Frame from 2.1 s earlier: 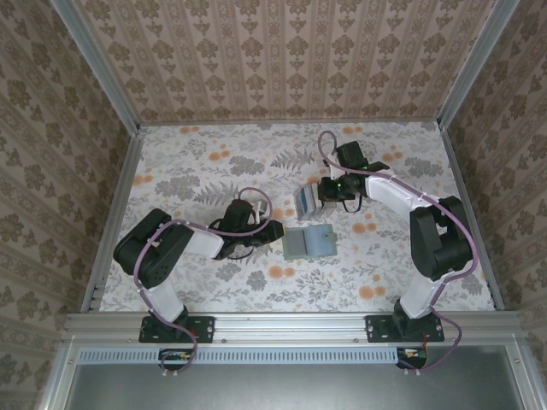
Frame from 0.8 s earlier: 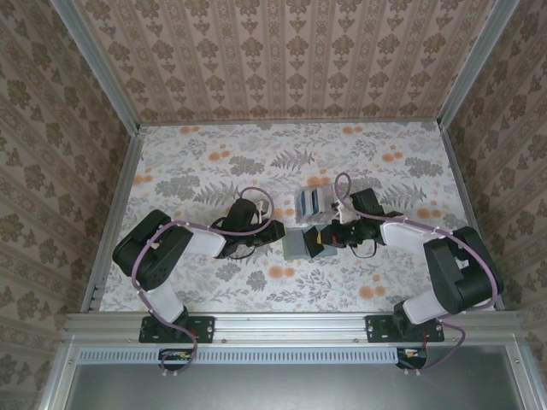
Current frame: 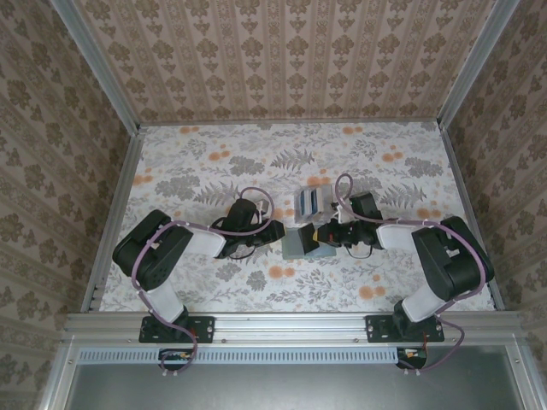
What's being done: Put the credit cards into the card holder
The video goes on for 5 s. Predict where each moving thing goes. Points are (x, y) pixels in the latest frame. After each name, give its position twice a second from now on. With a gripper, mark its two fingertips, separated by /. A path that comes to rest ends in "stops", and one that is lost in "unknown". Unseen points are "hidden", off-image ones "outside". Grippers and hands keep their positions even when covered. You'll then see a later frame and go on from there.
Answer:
green card holder wallet: (309, 242) (306, 246) (306, 246) (306, 246) (304, 246) (305, 248) (309, 250) (313, 250) (302, 255) stops
black credit card: (309, 238) (301, 244) (306, 244) (307, 243) (297, 243) (295, 245) (298, 248) (301, 249) (290, 253) stops
robot's right gripper: (314, 238)/(314, 238) (306, 244)/(308, 245) (315, 243)/(315, 243) (311, 244)/(312, 244) (303, 246)/(303, 246) (296, 246)/(300, 248) (295, 247)/(304, 251) (303, 250)/(311, 252) (292, 253)/(300, 254) (294, 256)/(304, 256) (290, 257)/(299, 257)

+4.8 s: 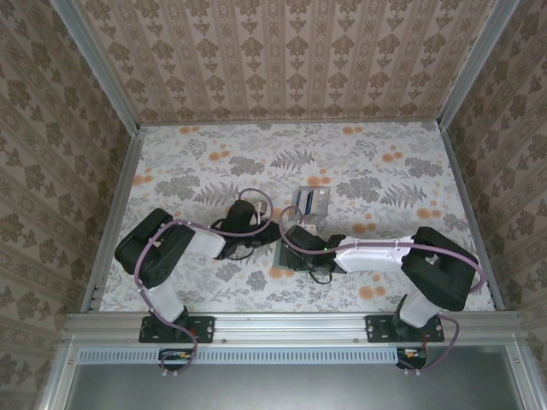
robot's right gripper: (292, 258)/(301, 258) (289, 258)/(297, 258) (296, 257)/(309, 258) (302, 263)/(319, 264) (299, 261)/(311, 263) (296, 260)/(305, 261) (296, 258)/(304, 259) (293, 255)/(302, 256) (280, 256)/(291, 256) (275, 241)/(291, 239) (307, 262)/(324, 265)

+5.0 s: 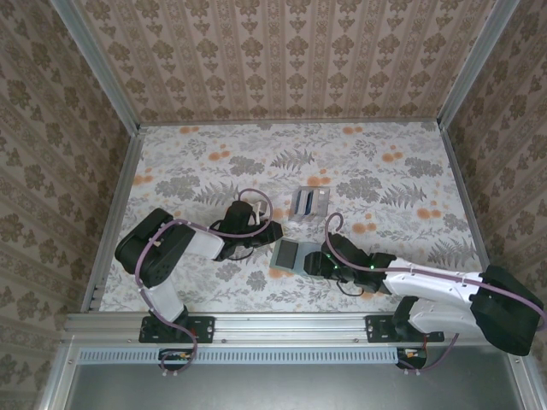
robot's right gripper: (307, 263)/(324, 265) (304, 259)/(320, 263) (304, 261)/(318, 265) (304, 260)/(315, 263) (308, 261)/(318, 263) (303, 257)/(313, 259) (283, 252)/(293, 255) (291, 228)/(306, 230) (310, 205)/(329, 209) (304, 195)/(321, 199) (302, 196)/(320, 199)

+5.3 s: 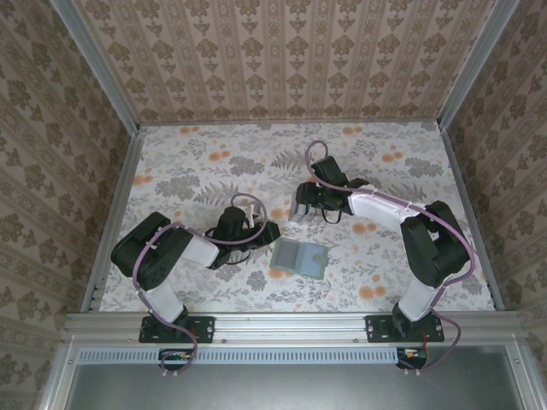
clear card stand: (309, 205) (304, 205) (304, 205) (304, 205) (304, 205) (304, 205) (303, 205) (302, 204) (299, 203) stops
blue credit card: (308, 203) (302, 203) (303, 203) (304, 203) (304, 203) (304, 203) (301, 202) (303, 202) (305, 200) (311, 201) (317, 228)
robot's right gripper: (301, 196)/(317, 199) (299, 192)/(310, 196) (305, 199)/(314, 203) (307, 196)/(312, 198) (309, 198)/(317, 201) (305, 199)/(316, 203) (300, 201)/(311, 204) (299, 196)/(306, 199) (304, 200)/(305, 201) (311, 198)/(312, 198) (326, 238)/(326, 238)

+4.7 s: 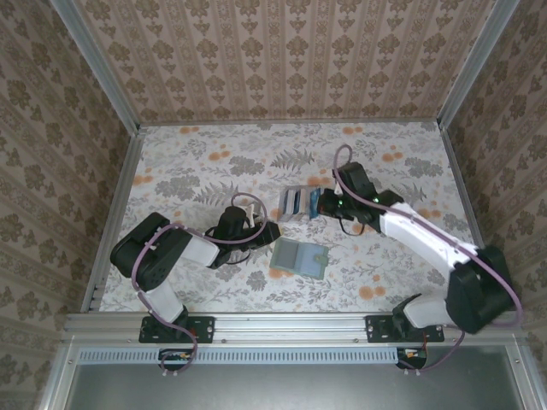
green card holder wallet: (298, 257) (298, 257) (298, 257) (296, 257) (294, 256) (294, 256) (294, 256) (294, 256) (289, 258) stops
blue credit card: (315, 203) (318, 245) (311, 258) (305, 259) (301, 259) (297, 256) (298, 256) (299, 257) (295, 256) (292, 256) (289, 257)
robot's left gripper: (273, 235)/(279, 233) (271, 236)/(277, 233) (271, 236)/(278, 233) (271, 236)/(278, 233) (271, 236)/(278, 233) (271, 236)/(278, 233) (271, 236)/(278, 233) (271, 236)/(278, 233) (271, 236)/(277, 234) (247, 266)/(256, 265) (249, 274)/(255, 273)
robot's right gripper: (319, 205)/(320, 205) (325, 248)/(325, 249) (316, 259)/(317, 260) (312, 262)/(312, 262) (308, 260)/(308, 260) (304, 255)/(305, 255) (306, 257)/(306, 257) (307, 258)/(308, 258) (304, 257)/(304, 258) (298, 254)/(298, 254) (296, 257)/(296, 257)

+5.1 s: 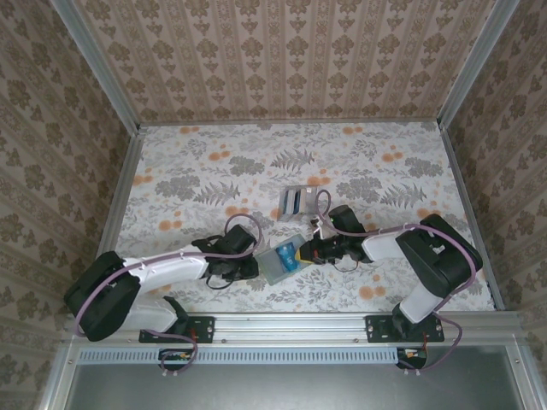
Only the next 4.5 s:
green card holder wallet: (285, 260) (285, 263) (286, 267) (286, 270) (286, 271) (286, 271) (286, 270) (287, 270) (291, 268) (297, 266)
blue credit card: (288, 257) (285, 261) (280, 266) (270, 271) (271, 271) (273, 270) (273, 270) (273, 269) (274, 266) hidden
robot's left gripper: (249, 274)/(254, 273) (251, 273)/(255, 272) (253, 272)/(255, 272) (254, 272)/(255, 272) (253, 271)/(257, 270) (244, 271)/(254, 269) (248, 276)/(259, 273) (250, 275)/(261, 273) (258, 270)/(264, 268) (276, 262)/(283, 261)
robot's right gripper: (296, 258)/(296, 258) (292, 262)/(293, 262) (289, 266)/(290, 266) (277, 273)/(278, 273) (277, 270)/(283, 271) (296, 262)/(309, 260) (303, 265)/(316, 261) (312, 261)/(314, 260) (299, 270)/(299, 270) (299, 268)/(299, 268)

